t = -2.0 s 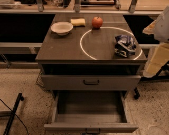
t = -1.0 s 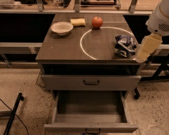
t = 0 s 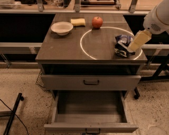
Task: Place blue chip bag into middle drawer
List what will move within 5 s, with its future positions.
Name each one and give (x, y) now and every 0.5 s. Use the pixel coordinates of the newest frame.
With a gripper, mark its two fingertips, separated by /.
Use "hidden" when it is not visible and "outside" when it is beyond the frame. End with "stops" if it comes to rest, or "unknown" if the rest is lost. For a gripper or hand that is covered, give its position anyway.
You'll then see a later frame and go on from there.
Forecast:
blue chip bag: (125, 46) (125, 46) (125, 46) (124, 47) (123, 48) (124, 48) (128, 48) (132, 48) (130, 51) (123, 58) (120, 62)
robot gripper: (129, 51)/(145, 22) (121, 52)/(137, 24) (108, 54)/(123, 31) (106, 52)/(112, 41) (106, 50)/(108, 46) (108, 48)/(109, 46) (113, 43)/(114, 41) (118, 39)/(119, 37) (117, 41)/(118, 39) (110, 50)/(111, 47) (109, 54)/(109, 52)

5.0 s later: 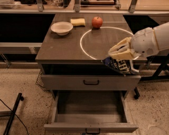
blue chip bag: (120, 62) (110, 75) (104, 83) (102, 89) (102, 98) (101, 101) (99, 102) (93, 104) (92, 104) (92, 104) (93, 103)
robot gripper: (109, 54)/(109, 52) (100, 69)/(100, 67) (95, 78)/(95, 75) (93, 84)/(93, 81) (93, 93)/(93, 91) (94, 95)/(94, 94) (92, 97)/(92, 95) (87, 99)/(87, 98) (87, 99)/(87, 98) (88, 99)/(88, 97) (89, 98)/(89, 97)

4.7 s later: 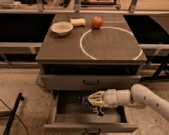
blue chip bag: (92, 104) (94, 102) (95, 101) (97, 101) (99, 102) (102, 106) (102, 108) (101, 109) (102, 112) (102, 114) (102, 114)
robot gripper: (88, 99)/(88, 98) (89, 98)/(90, 96) (91, 97)/(91, 96) (93, 98)/(94, 96) (96, 99)/(97, 98) (100, 103)/(100, 102) (100, 105)/(101, 104) (100, 107)/(100, 104) (99, 109)/(99, 100) (99, 112)/(99, 97) (103, 116)/(103, 92)

